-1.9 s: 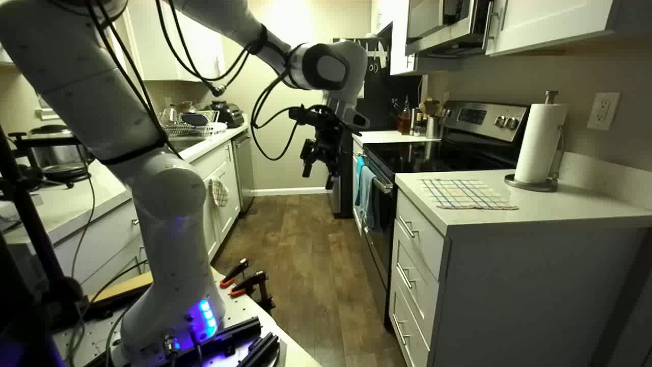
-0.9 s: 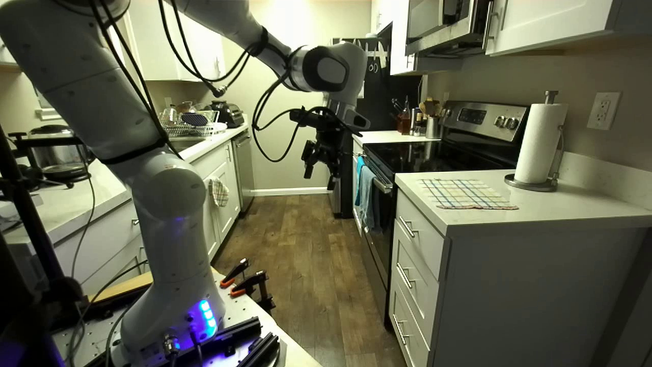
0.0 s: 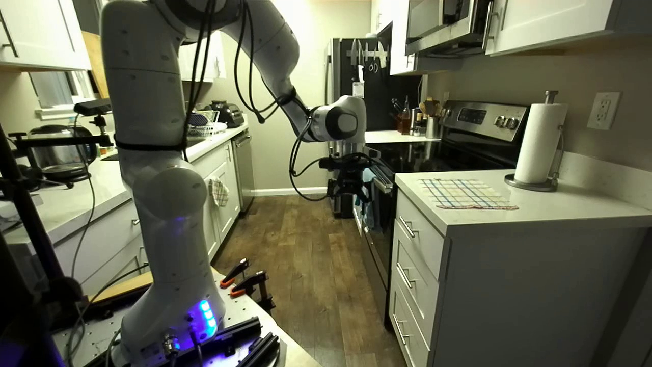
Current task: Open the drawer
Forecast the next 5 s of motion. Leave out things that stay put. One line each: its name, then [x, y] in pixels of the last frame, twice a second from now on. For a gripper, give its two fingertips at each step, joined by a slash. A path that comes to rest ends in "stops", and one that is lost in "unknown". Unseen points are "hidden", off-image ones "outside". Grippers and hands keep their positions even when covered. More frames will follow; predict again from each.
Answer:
gripper: [362, 215]/[337, 212] [376, 217]/[351, 220] [380, 214]/[358, 222] [382, 212]/[361, 221] [382, 212]/[361, 221] [393, 217]/[374, 229] [401, 219]/[384, 233] [408, 218]/[391, 233] [412, 222]/[394, 236] [409, 227]/[391, 239] [410, 229]/[390, 237]

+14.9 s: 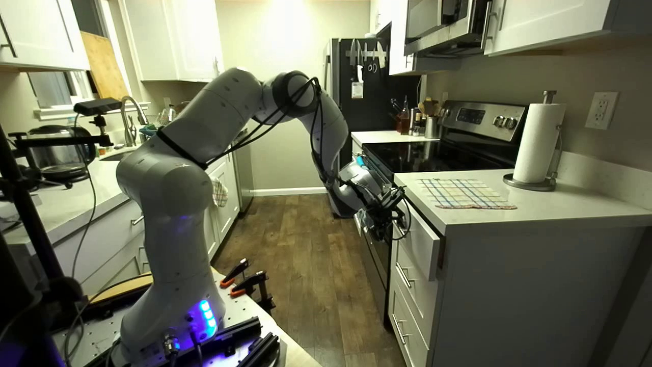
white cutlery drawer: [416, 232] [416, 232] [416, 232] [415, 232] [415, 232] [410, 233] [403, 233] [393, 233] [384, 233] stops
gripper: [403, 230]/[389, 245] [403, 230]/[389, 245] [405, 230]/[391, 245] [404, 230]/[391, 246] [402, 230]/[389, 247] [388, 231]/[376, 248] [370, 231]/[357, 249] [348, 232]/[336, 250] [326, 233]/[315, 252] stops

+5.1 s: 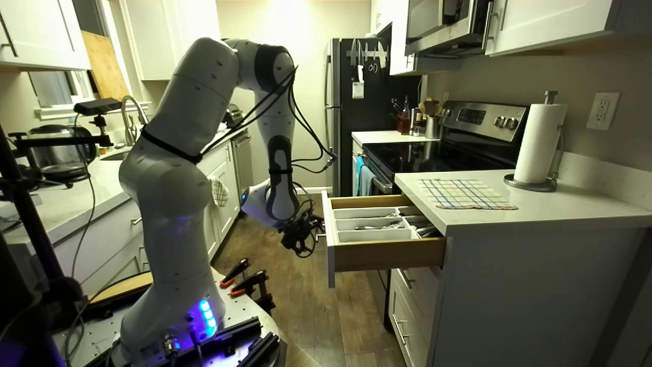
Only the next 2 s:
gripper: [325, 232]/[313, 250] [315, 216]/[301, 232] [310, 187]/[298, 205] [322, 173]/[311, 189] [330, 167]/[319, 180]

